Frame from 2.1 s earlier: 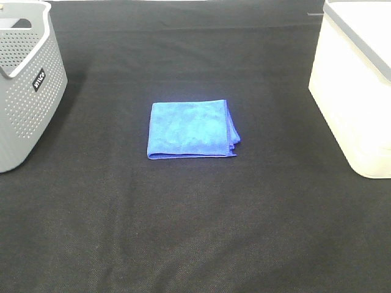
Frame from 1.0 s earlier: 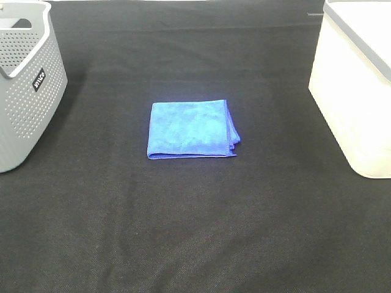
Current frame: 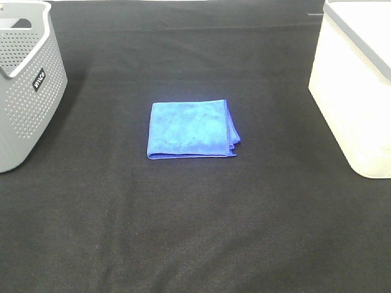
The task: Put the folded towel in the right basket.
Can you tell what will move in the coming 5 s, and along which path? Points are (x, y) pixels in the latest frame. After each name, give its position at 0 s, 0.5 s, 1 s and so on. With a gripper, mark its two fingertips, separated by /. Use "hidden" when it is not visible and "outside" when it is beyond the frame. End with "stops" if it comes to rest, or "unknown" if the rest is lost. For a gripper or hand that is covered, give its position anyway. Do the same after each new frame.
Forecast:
black robot gripper: outside outside outside outside outside outside outside (207, 104)/(247, 118) (219, 111)/(257, 125) (218, 117)/(254, 133) (204, 122)/(234, 133)

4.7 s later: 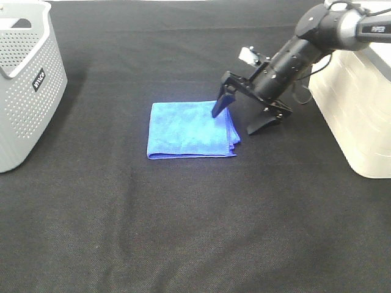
folded blue towel: (192, 130) (183, 131) (176, 128) (186, 97) (262, 61) (355, 24) (387, 36) hidden hidden hidden hidden
black robot gripper: (214, 116)/(249, 133) (196, 127)/(221, 133) (182, 131)/(197, 129) (190, 94)/(202, 92) outside outside outside outside outside outside outside

